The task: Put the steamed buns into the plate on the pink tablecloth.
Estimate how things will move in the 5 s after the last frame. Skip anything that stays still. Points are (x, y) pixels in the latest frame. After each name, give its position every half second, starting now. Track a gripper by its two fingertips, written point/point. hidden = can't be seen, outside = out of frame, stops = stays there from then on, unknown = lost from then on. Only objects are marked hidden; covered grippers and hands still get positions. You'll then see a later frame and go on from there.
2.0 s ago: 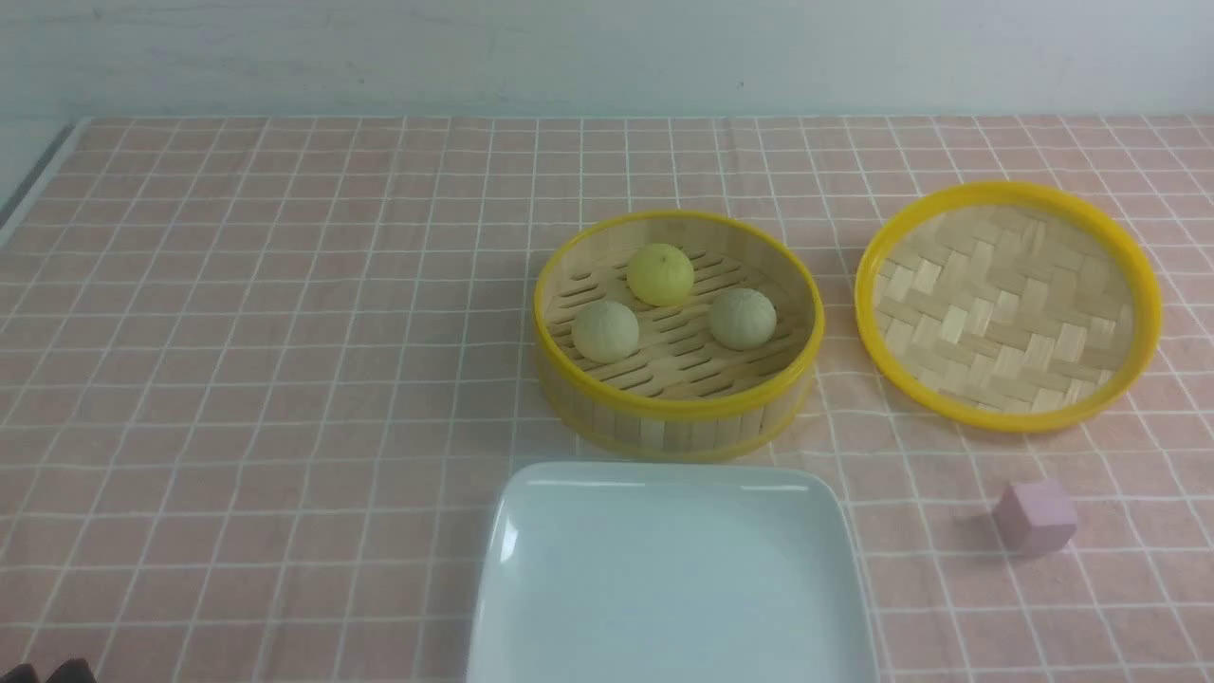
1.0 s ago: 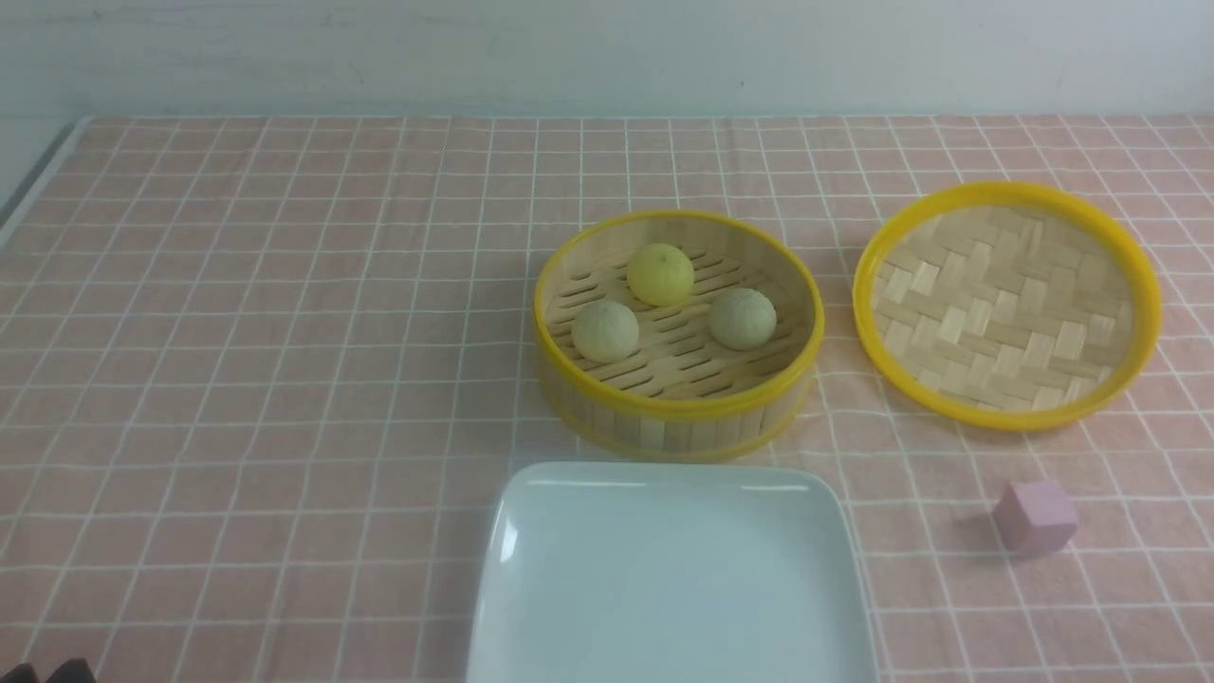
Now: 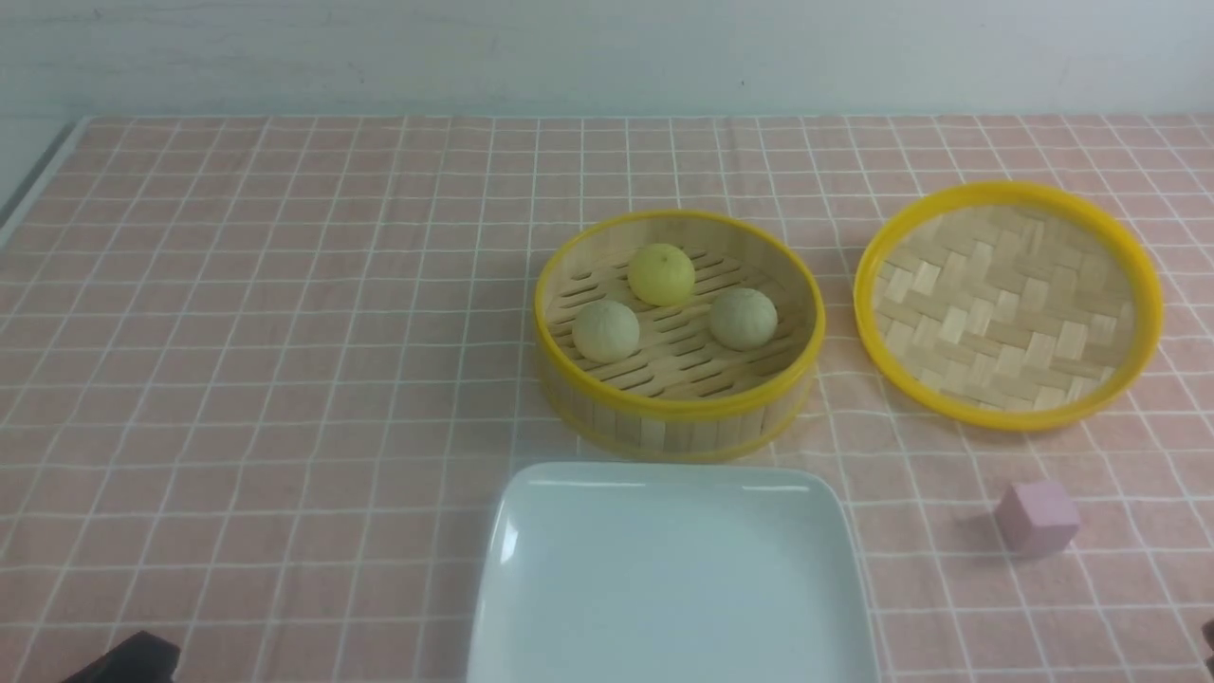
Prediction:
pale steamed bun: (742, 317) (742, 317) (742, 317) (740, 321) (784, 362) (786, 493) (774, 577) stops
robot's left gripper: outside/(161, 654) outside outside outside outside outside outside (432, 501)/(443, 498) (644, 314)/(690, 309) (613, 325)/(651, 327) (605, 224)/(605, 224)
robot's right gripper: outside outside (836, 366)/(857, 361) (730, 294)/(765, 286) (791, 248)/(795, 247) (752, 534)/(774, 527) (890, 414)/(911, 402) outside outside outside outside

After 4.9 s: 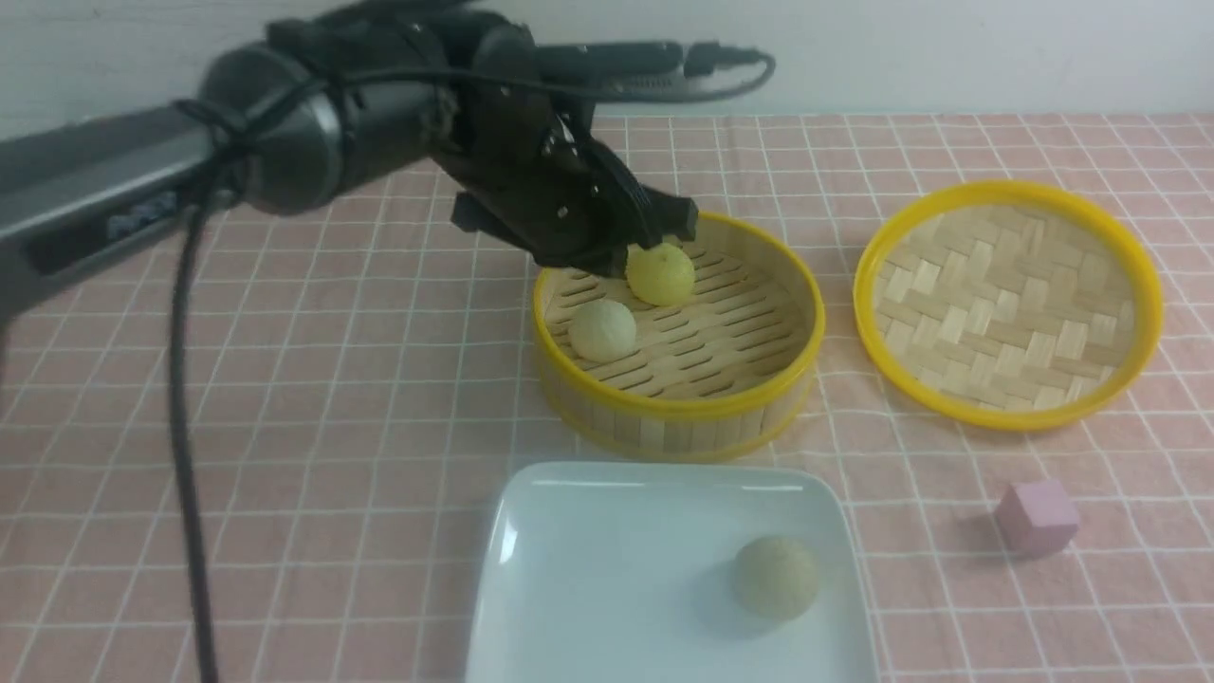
pale steamed bun: (605, 330) (605, 330) (605, 330) (550, 275) (628, 533) (663, 551) (677, 558) stops
yellow steamed bun: (660, 273) (660, 273) (660, 273) (660, 273) (660, 273) hidden (660, 273) (653, 266) (618, 230) (552, 355) (575, 539)
robot's left gripper: (623, 265)/(623, 265) (575, 223)/(592, 224) (585, 290)/(635, 298) (565, 246)/(569, 246) (626, 500)/(631, 500) (673, 515)/(725, 515) (689, 265)/(691, 265) (637, 242)/(690, 250) (627, 213)/(630, 214) (546, 398)/(557, 400) (553, 476)/(626, 490)

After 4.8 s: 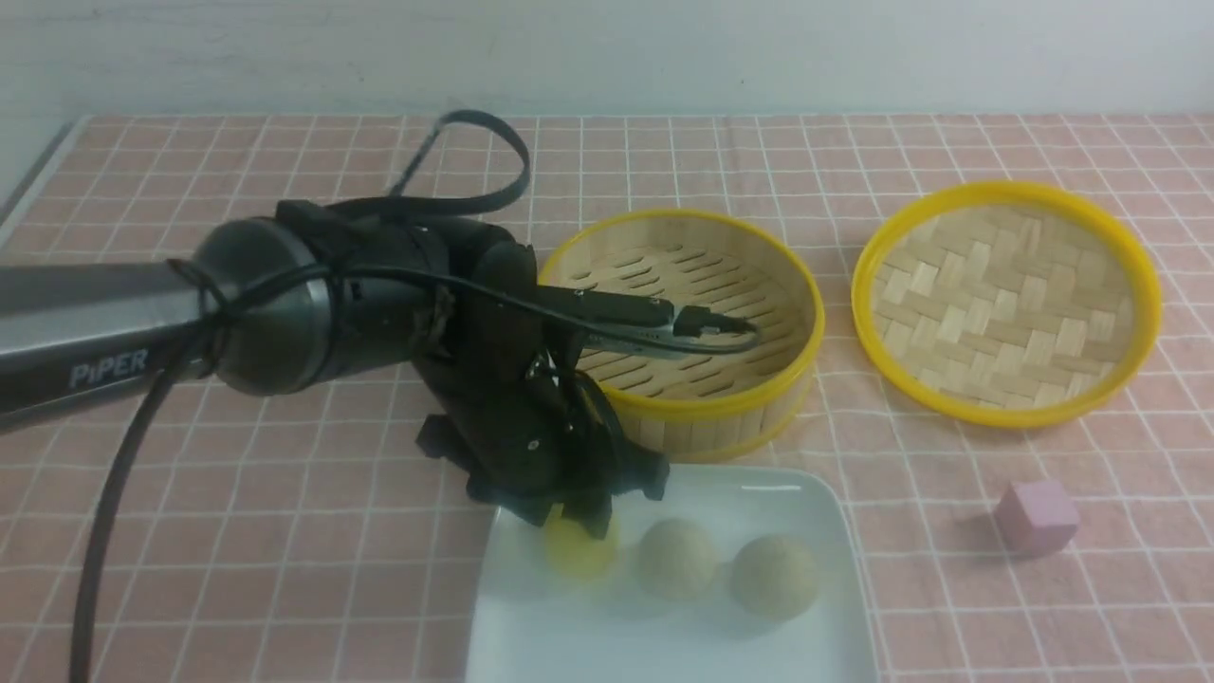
robot's left gripper: (556, 513)/(606, 524) (548, 420)/(627, 438) (555, 414)/(627, 430) (561, 409)/(610, 421) (507, 320)/(507, 320) (175, 230)/(175, 230) outside outside/(1, 484) (74, 579)/(80, 580) (43, 680)/(52, 679) outside

